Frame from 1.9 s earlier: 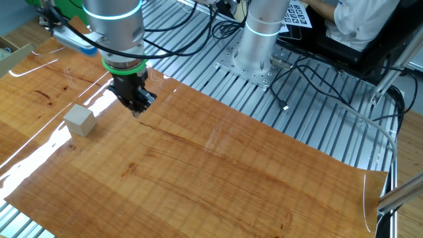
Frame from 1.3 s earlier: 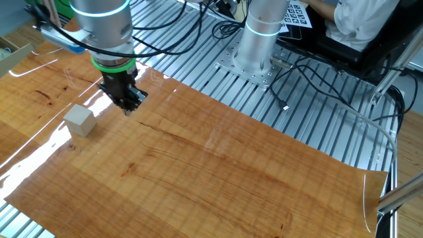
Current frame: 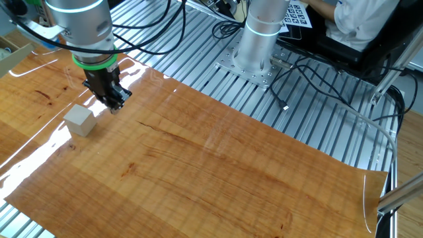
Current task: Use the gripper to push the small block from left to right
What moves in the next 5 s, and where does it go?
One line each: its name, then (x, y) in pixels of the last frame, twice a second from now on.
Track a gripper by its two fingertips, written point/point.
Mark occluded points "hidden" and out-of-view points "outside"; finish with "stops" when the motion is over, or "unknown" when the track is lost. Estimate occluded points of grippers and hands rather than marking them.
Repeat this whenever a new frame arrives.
gripper: (114, 111)/(114, 111) (115, 111)/(115, 111) (114, 111)/(114, 111) (114, 111)/(114, 111) (94, 104)/(94, 104) (74, 101)/(74, 101) (64, 99)/(64, 99) (61, 100)/(61, 100) stops

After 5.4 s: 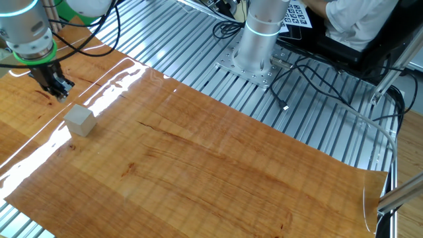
small wooden block: (80, 120) (80, 120) (80, 120) (80, 120) (80, 120) (83, 121) (88, 124) (96, 129) (104, 135) (109, 137) (110, 138)
gripper: (62, 100)/(62, 100) (66, 103)/(66, 103) (67, 107)/(67, 107) (69, 108)/(69, 108) (69, 110)/(69, 110) (73, 112)/(73, 112) (78, 116)/(78, 116) (86, 121)/(86, 121) (94, 126)/(94, 126) (100, 126)/(100, 126) (99, 124)/(99, 124)

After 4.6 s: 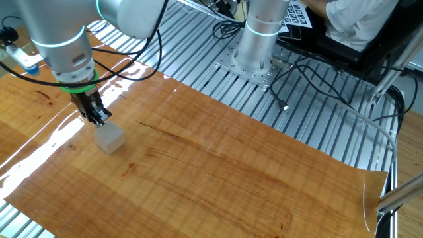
small wooden block: (110, 138) (110, 138) (110, 138) (110, 138) (116, 143) (127, 152) (131, 159) (135, 167) (137, 173) stops
gripper: (100, 126)/(100, 126) (99, 124)/(99, 124) (99, 124)/(99, 124) (100, 125)/(100, 125) (110, 130)/(110, 130) (122, 137)/(122, 137) (130, 144)/(130, 144) (137, 151)/(137, 151) (143, 158)/(143, 158) (141, 158)/(141, 158) (129, 145)/(129, 145)

